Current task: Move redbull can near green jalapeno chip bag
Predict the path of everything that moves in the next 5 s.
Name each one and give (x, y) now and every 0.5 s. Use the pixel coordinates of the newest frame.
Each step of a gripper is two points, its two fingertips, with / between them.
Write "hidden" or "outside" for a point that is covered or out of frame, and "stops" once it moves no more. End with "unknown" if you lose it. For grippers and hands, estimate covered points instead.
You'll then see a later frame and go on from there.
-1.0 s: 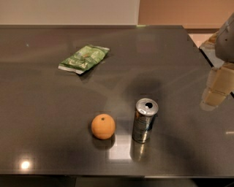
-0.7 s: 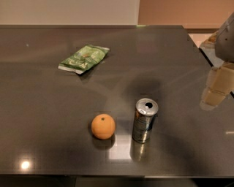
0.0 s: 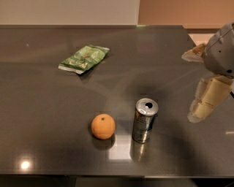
silver and blue Red Bull can: (144, 120) (144, 120) (144, 120) (144, 120) (144, 120) (143, 118) (141, 111) (138, 94) (130, 77) (117, 63) (111, 58)
robot gripper: (182, 57)/(191, 119) (166, 64)/(176, 129) (150, 72)/(161, 140) (146, 77)/(155, 142) (141, 86)/(148, 142) (135, 97)/(139, 126) (132, 93)/(135, 115) (130, 77)/(131, 95) (122, 61)/(123, 75) (110, 48)/(110, 60) (103, 43)/(104, 54)

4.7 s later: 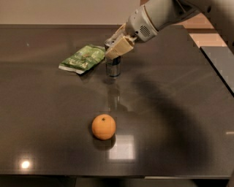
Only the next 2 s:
silver and blue Red Bull can: (113, 58) (109, 57) (106, 56) (103, 55) (102, 54)
robot gripper: (106, 44)/(106, 55) (102, 43)/(102, 53) (99, 42)/(99, 52) (96, 41)/(96, 50) (95, 41)/(95, 50)

